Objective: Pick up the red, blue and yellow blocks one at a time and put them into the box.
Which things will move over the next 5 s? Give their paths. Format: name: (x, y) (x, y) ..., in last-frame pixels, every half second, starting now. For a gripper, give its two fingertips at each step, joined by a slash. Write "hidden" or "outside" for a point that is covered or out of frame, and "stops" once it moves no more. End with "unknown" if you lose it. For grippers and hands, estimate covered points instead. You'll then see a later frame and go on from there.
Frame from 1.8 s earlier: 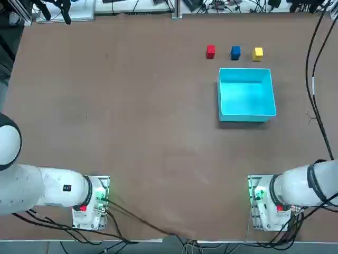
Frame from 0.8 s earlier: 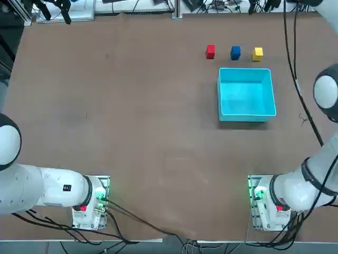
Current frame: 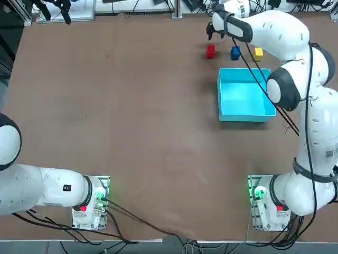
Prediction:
red block: (211, 52) (211, 52) (211, 52) (211, 52) (211, 52) (211, 51) (216, 41) (228, 35) (236, 56) (238, 79) (237, 89)
right gripper: (210, 40)/(222, 38) (208, 45)/(220, 43) (207, 48)/(219, 47) (206, 50)/(218, 49) (205, 51)/(217, 51) (206, 52)/(216, 51) (211, 42)/(221, 41) (222, 36)/(234, 35) (230, 57)/(242, 56) (232, 81)/(244, 79) (232, 90)/(243, 89)

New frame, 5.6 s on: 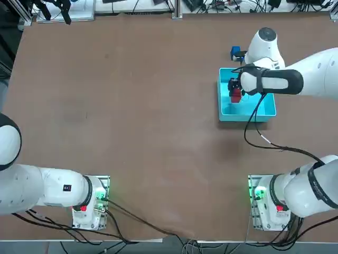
red block: (236, 95) (233, 99) (231, 102) stops
blue block: (236, 53) (236, 53) (236, 53) (236, 53) (236, 53) (236, 53) (236, 53) (240, 49) (247, 43) (252, 51) (250, 75)
right gripper: (230, 96)/(242, 95) (234, 78)/(247, 77) (238, 62)/(252, 61) (242, 51)/(255, 50) (238, 47)/(251, 46) (233, 49)/(246, 48) (230, 52)/(242, 51) (234, 49)/(246, 47) (241, 43)/(253, 40) (246, 51)/(259, 47) (244, 75)/(257, 71)

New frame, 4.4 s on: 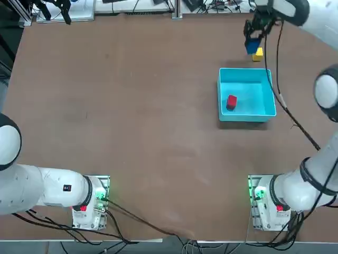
blue block: (252, 46) (251, 69) (249, 93) (247, 101) (245, 103) stops
right gripper: (246, 46)/(259, 41) (245, 69)/(257, 65) (243, 92)/(256, 89) (241, 101)/(253, 98) (239, 103)/(252, 100) (240, 93)/(253, 91) (251, 61)/(266, 60) (255, 51)/(269, 49) (256, 48)/(270, 47) (256, 47)/(269, 45) (254, 49)/(267, 47)

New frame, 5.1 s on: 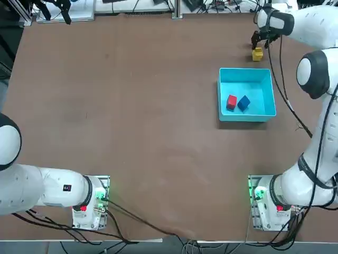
yellow block: (258, 54) (258, 54) (259, 50) (264, 41) (265, 48) (263, 72) (261, 83) (260, 93) (260, 95) (259, 99) (259, 103)
right gripper: (253, 49)/(266, 48) (252, 53)/(264, 51) (254, 50)/(264, 48) (258, 40)/(270, 40) (260, 45)/(273, 49) (257, 68)/(269, 72) (256, 80)/(268, 84) (254, 90)/(266, 93) (253, 94)/(266, 94) (253, 99)/(265, 96) (252, 103)/(264, 99)

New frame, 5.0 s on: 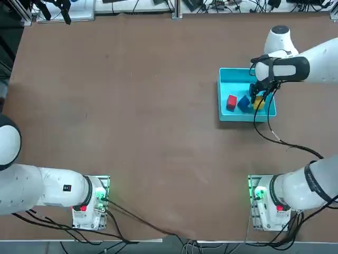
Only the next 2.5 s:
right gripper: (252, 103)/(264, 99) (252, 103)/(265, 101) (256, 91)/(269, 88) (269, 65)/(284, 64) (282, 40)/(299, 40) (295, 14)/(314, 15)

